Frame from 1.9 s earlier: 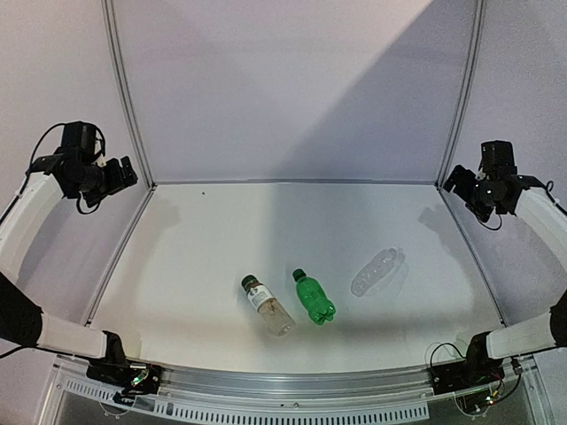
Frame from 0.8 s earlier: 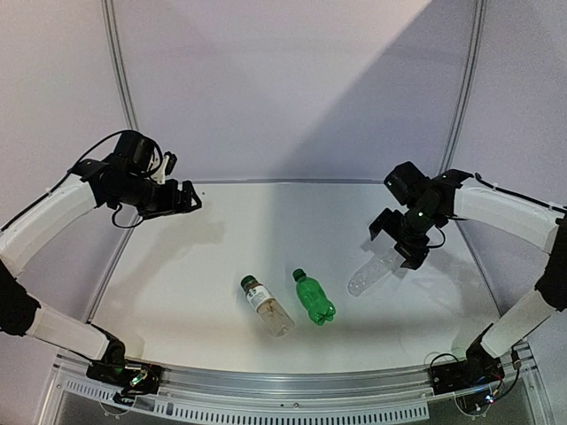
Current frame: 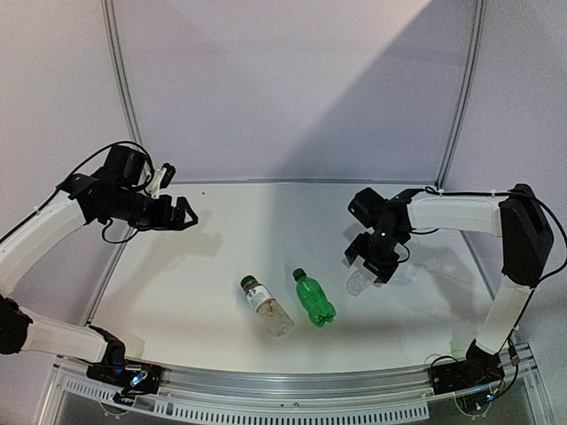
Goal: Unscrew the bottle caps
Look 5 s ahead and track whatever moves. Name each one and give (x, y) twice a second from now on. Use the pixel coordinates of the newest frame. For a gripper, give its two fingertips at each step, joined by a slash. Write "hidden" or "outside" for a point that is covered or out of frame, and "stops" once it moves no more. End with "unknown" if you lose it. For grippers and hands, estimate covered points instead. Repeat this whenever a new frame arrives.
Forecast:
clear plastic bottle: (373, 270) (369, 266) (354, 231) (346, 205) (338, 191) (336, 197) (336, 201) (339, 199) (338, 199) (340, 201) (346, 207)
white bottle cap: hidden hidden (354, 189) (338, 156) (324, 135) (320, 142) (317, 143) (321, 138) (320, 137) (322, 140) (326, 154)
robot's left gripper: (170, 222)/(198, 221) (169, 227)/(197, 227) (170, 209)/(197, 205) (195, 176)/(210, 159) (215, 166)/(219, 149) (249, 140)/(249, 127) (268, 124)/(267, 114) (300, 135)/(302, 127) (317, 135)/(320, 129) (325, 136)/(327, 132) (322, 158)/(330, 151)
robot's right gripper: (352, 263)/(375, 281) (363, 277)/(371, 283) (347, 239)/(357, 243) (338, 221)/(344, 220) (337, 217)/(341, 214) (335, 223)/(339, 220) (336, 227)/(338, 225) (338, 226)/(339, 224) (338, 227)/(338, 224) (339, 228)/(341, 225) (348, 228)/(355, 225)

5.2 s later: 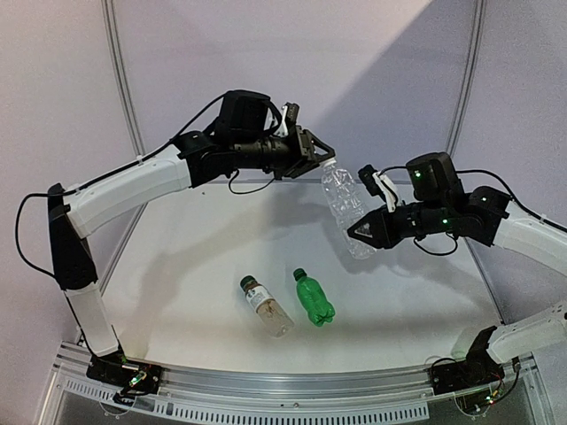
clear plastic bottle: (348, 209) (353, 206) (356, 204) (349, 206) (345, 201) (349, 203) (350, 204) (342, 212) stops
white bottle cap: (328, 159) (335, 149) (340, 141) (332, 144) (327, 149) (336, 154) (336, 148) (325, 149) (321, 153) stops
robot's left gripper: (325, 160)/(333, 154) (314, 161)/(339, 150) (321, 140)/(328, 135) (337, 135)/(339, 134) (327, 146)/(335, 141) (315, 165)/(337, 153) (296, 155)/(319, 148) (323, 151)/(333, 148) (325, 148)/(333, 145) (326, 149)/(330, 147) (315, 162)/(323, 157)
robot's right gripper: (351, 230)/(358, 227) (365, 218)/(371, 214) (354, 232)/(355, 228) (350, 235)/(350, 231) (348, 223)/(354, 220) (347, 226)/(355, 223) (349, 233)/(353, 229) (342, 243)/(342, 238) (340, 244)/(340, 240) (340, 244)/(341, 240) (339, 234)/(347, 230)

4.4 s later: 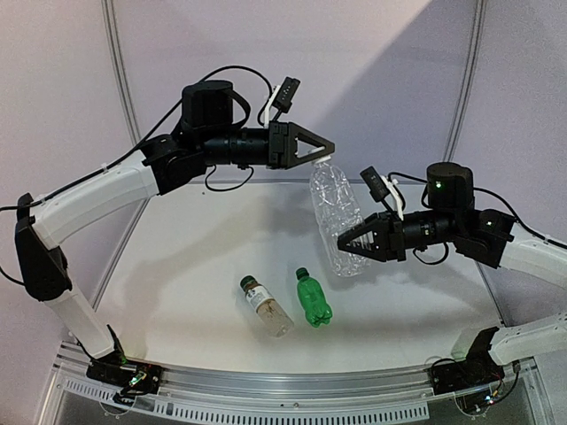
clear plastic bottle: (338, 215) (339, 215) (340, 215) (341, 214) (334, 219) (333, 218) (326, 210) (328, 212) (321, 219) (310, 226) (309, 225)
white bottle cap: (321, 154) (321, 155) (321, 155) (322, 156) (312, 159) (311, 160) (303, 160) (305, 162) (297, 165) (283, 166) (281, 166)
robot's left gripper: (327, 148)/(331, 146) (315, 157)/(324, 153) (298, 169)/(329, 154) (297, 154)/(314, 144) (313, 151)/(320, 146) (316, 153)/(320, 150) (299, 161)/(307, 155) (281, 177)/(310, 156) (270, 149)/(281, 136) (289, 149)/(290, 142) (292, 152)/(292, 150)
robot's right gripper: (340, 245)/(340, 241) (338, 233)/(345, 229) (346, 231)/(354, 227) (342, 243)/(346, 238) (334, 249)/(337, 244) (334, 246)/(337, 242) (327, 234)/(337, 229) (330, 234)/(340, 229) (320, 252)/(325, 246) (314, 255)/(317, 249) (310, 254)/(313, 249)

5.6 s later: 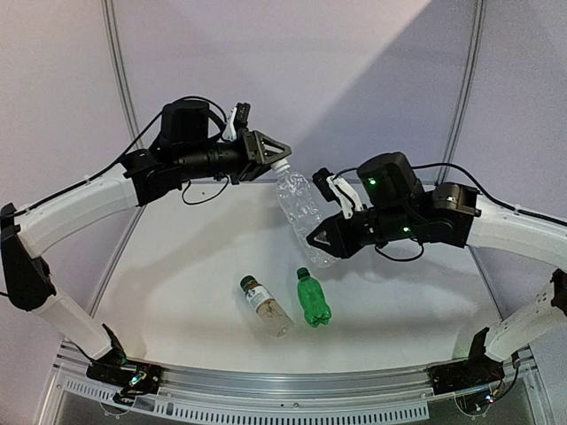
clear plastic bottle: (306, 215) (314, 218) (306, 220) (298, 221) (298, 224) (302, 223) (304, 224) (303, 222) (297, 218) (293, 212) (298, 209)
white bottle cap: (280, 164) (287, 176) (277, 169) (268, 162) (268, 166) (272, 177) (274, 187) (275, 180) (270, 165) (266, 153) (274, 155)
robot's left gripper: (284, 159)/(290, 152) (280, 183)/(296, 165) (252, 157)/(267, 139) (273, 152)/(275, 145) (278, 154)/(279, 151) (275, 166)/(281, 159) (272, 192)/(279, 183) (240, 186)/(261, 157) (248, 159)/(257, 146) (266, 144)/(266, 138) (276, 149)/(280, 144)
robot's right gripper: (310, 238)/(317, 234) (320, 240)/(328, 236) (319, 243)/(326, 239) (300, 250)/(305, 246) (298, 255)/(302, 250) (310, 238)/(318, 233) (318, 248)/(326, 242) (318, 240)/(327, 234) (299, 240)/(304, 236) (291, 242)/(294, 239) (300, 232)/(307, 229)

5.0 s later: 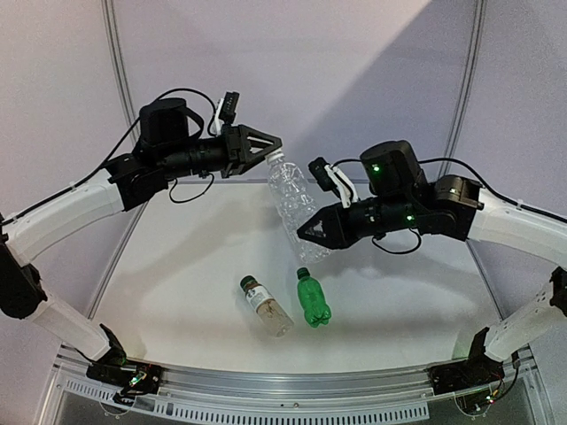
clear plastic bottle: (298, 209) (309, 213) (316, 220) (316, 220) (304, 212) (302, 214) (305, 204) (315, 222) (319, 225) (310, 222) (303, 218)
white bottle cap: (274, 155) (282, 172) (288, 183) (291, 177) (274, 152) (272, 154) (278, 154) (286, 181) (292, 183) (282, 171) (274, 161)
robot's left gripper: (276, 149)/(280, 144) (281, 176)/(289, 167) (282, 197)/(302, 175) (251, 187)/(274, 158) (265, 150)/(272, 137) (278, 140)/(279, 138) (277, 152)/(283, 145) (277, 187)/(286, 178) (262, 190)/(283, 166) (254, 170)/(262, 155) (272, 163)/(273, 155)
robot's right gripper: (300, 232)/(307, 229) (320, 233)/(329, 228) (325, 242)/(334, 237) (322, 241)/(330, 238) (302, 241)/(305, 239) (302, 243)/(304, 241) (308, 224)/(316, 222) (319, 243)/(327, 239) (326, 248)/(334, 245) (311, 248)/(316, 246) (299, 245)/(303, 243)

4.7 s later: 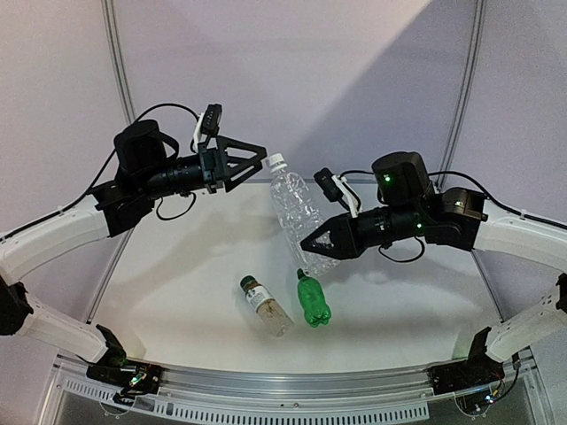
clear plastic bottle: (304, 219) (302, 218) (306, 220) (314, 223) (315, 225) (305, 222) (296, 220) (293, 217) (297, 222) (307, 235) (321, 249)
white bottle cap: (276, 162) (273, 160) (275, 171) (283, 187) (285, 188) (273, 173) (263, 164) (262, 166) (264, 178) (266, 184) (266, 183)
robot's left gripper: (260, 164)/(264, 152) (273, 160)/(273, 155) (274, 158)/(278, 151) (279, 197)/(289, 183) (269, 202)/(292, 171) (249, 175)/(262, 153) (271, 156)/(274, 145) (273, 155)/(276, 149) (266, 182)/(273, 174) (261, 190)/(271, 177) (241, 201)/(260, 179)
robot's right gripper: (303, 245)/(308, 243) (299, 246)/(303, 243) (305, 225)/(312, 223) (323, 242)/(331, 237) (325, 248)/(333, 243) (311, 246)/(317, 243) (294, 247)/(299, 244) (297, 242)/(302, 239) (305, 245)/(313, 241) (321, 249)/(329, 244) (328, 267)/(335, 262)

